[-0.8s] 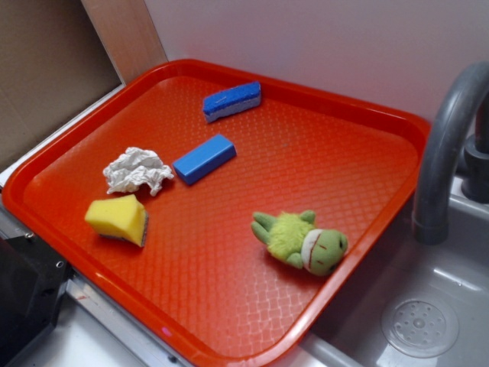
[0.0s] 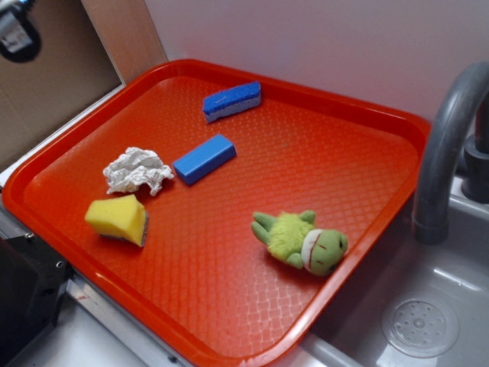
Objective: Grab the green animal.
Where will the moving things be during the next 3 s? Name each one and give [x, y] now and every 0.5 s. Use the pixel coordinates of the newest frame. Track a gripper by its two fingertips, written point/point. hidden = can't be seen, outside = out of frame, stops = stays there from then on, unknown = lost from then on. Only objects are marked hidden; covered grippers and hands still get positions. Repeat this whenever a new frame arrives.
green plush animal: [300, 243] [300, 243] [300, 243] [300, 243] [300, 243] [241, 164] [182, 85]
robot's right gripper: [21, 5]/[34, 33] [191, 50]/[175, 102] [274, 137]/[232, 189] [304, 202]/[264, 255] [317, 225]/[281, 278] [296, 213]/[275, 258] [204, 88]/[204, 128]

